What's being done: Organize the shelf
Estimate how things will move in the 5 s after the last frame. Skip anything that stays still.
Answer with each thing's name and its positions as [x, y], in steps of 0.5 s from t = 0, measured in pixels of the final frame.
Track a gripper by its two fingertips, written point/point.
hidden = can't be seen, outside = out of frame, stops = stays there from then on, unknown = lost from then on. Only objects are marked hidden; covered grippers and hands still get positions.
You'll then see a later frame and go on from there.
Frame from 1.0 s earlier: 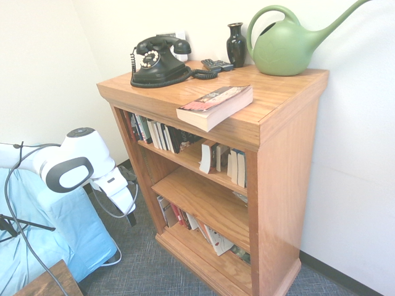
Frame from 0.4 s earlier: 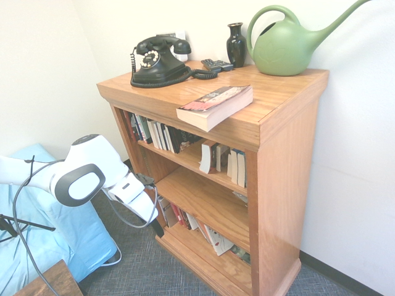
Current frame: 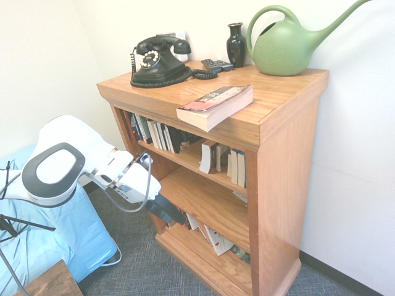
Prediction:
thick red and black paperback book: [215, 107] [215, 107] [215, 107] [215, 107] [215, 107] [215, 107] [215, 107] [214, 107] [198, 107] [155, 134] [152, 155]
gripper: [182, 218]/[171, 218] [186, 151]/[185, 173] [184, 124]/[189, 152] [177, 112]/[183, 139] [184, 101]/[189, 128] [196, 93]/[200, 121] [202, 100]/[204, 120] [202, 105]/[203, 114] [186, 103]/[186, 107] [135, 142]/[135, 144] [134, 161]/[132, 162]

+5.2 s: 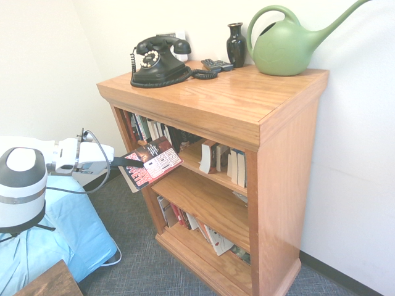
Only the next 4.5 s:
thick red and black paperback book: [151, 164] [160, 163] [169, 161] [174, 156] [179, 152] [184, 148] stops
gripper: [139, 164]/[138, 165] [155, 162]/[153, 163] [160, 159]/[158, 160] [160, 156]/[158, 156] [164, 148]/[161, 147] [176, 148]/[174, 147] [177, 148]/[175, 147] [177, 148]/[175, 147] [179, 149]/[173, 148] [172, 165]/[159, 162]

